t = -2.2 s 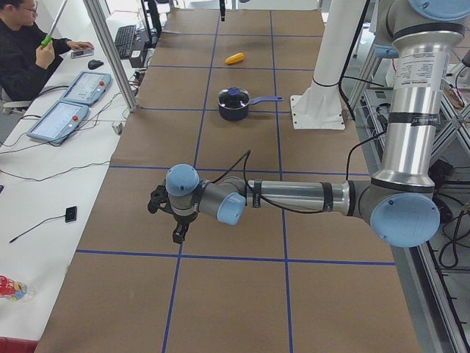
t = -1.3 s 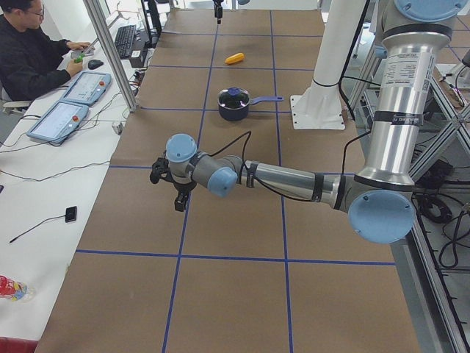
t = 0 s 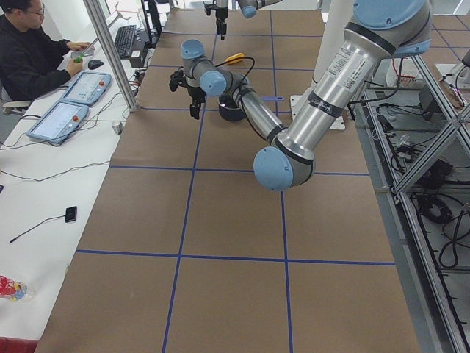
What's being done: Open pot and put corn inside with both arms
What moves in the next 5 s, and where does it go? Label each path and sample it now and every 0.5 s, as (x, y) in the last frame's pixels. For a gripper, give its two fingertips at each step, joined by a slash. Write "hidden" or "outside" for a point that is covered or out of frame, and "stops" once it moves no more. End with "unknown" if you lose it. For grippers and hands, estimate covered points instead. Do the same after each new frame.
robot's left gripper: (197, 119)/(203, 104) (207, 104)/(213, 91) (216, 98)/(222, 86) (220, 97)/(225, 85) (220, 98)/(225, 85) (220, 98)/(225, 85) (220, 98)/(225, 85) (227, 95)/(231, 82) (229, 92)/(233, 80) (230, 95)/(235, 84) (231, 97)/(236, 86)
robot's right gripper: (223, 41)/(219, 35) (229, 52)/(224, 46) (233, 56)/(228, 50) (238, 58)/(232, 52) (240, 60)/(234, 55) (240, 62)/(237, 59) (239, 60)/(235, 57) (234, 59)/(231, 56) (230, 60)/(226, 58) stops

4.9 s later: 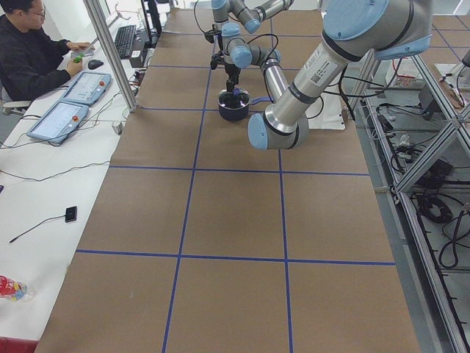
glass lid with blue knob: (234, 97) (234, 97) (234, 97) (231, 98) (226, 99) (220, 101) (209, 111) (199, 127) (193, 143) (194, 156) (201, 172)
yellow corn cob: hidden hidden hidden hidden hidden (233, 78) (235, 84) (238, 88) (236, 88) (231, 90) (233, 95)
robot's left gripper: (231, 97)/(236, 85) (230, 99)/(235, 88) (231, 99)/(234, 90) (231, 97)/(234, 89) (227, 97)/(230, 89) (218, 100)/(222, 92) (206, 109)/(210, 101) (193, 128)/(200, 120) (187, 145)/(195, 136) (186, 151)/(194, 142) (186, 164)/(194, 155)
robot's right gripper: (230, 63)/(226, 60) (230, 64)/(227, 61) (231, 65)/(228, 62) (231, 66)/(228, 63) (234, 70)/(230, 68) (239, 78)/(235, 76) (245, 87)/(241, 85) (245, 91)/(241, 89) (242, 91)/(238, 88) (237, 93)/(233, 89) (239, 93)/(232, 88)

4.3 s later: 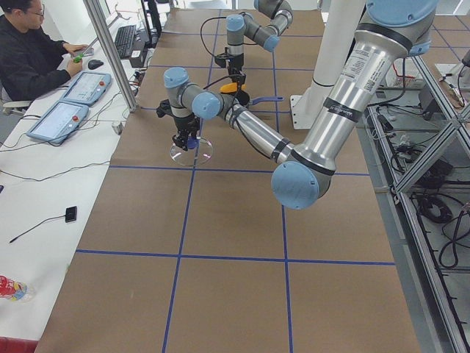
glass lid with blue knob: (192, 151) (198, 167) (205, 182) (212, 198) (216, 200) (217, 203) (215, 207) (215, 207) (217, 205) stops
yellow corn cob: (231, 88) (232, 93) (233, 99) (235, 105) stops
robot's left gripper: (186, 150)/(194, 141) (185, 156)/(194, 147) (190, 183)/(199, 174) (205, 201)/(213, 190) (212, 202)/(219, 191) (211, 205)/(218, 193) (210, 210)/(216, 198) (209, 209)/(216, 198) (211, 206)/(217, 195) (213, 205)/(220, 194) (213, 206)/(221, 192)
robot's right gripper: (239, 91)/(235, 88) (238, 94)/(233, 90) (238, 92)/(231, 86) (234, 87)/(226, 81) (231, 85)/(224, 79) stops

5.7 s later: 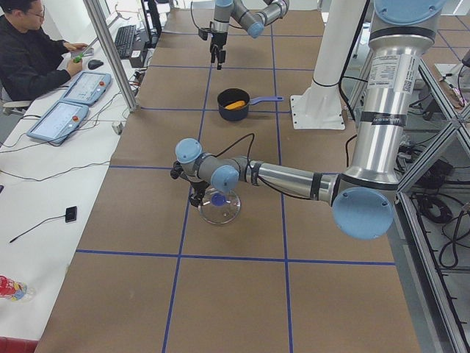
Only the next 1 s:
robot's left gripper: (201, 204)/(213, 187) (184, 216)/(196, 196) (185, 243)/(195, 220)
robot's right gripper: (218, 70)/(213, 64) (208, 48)/(205, 41) (214, 23)/(212, 15)

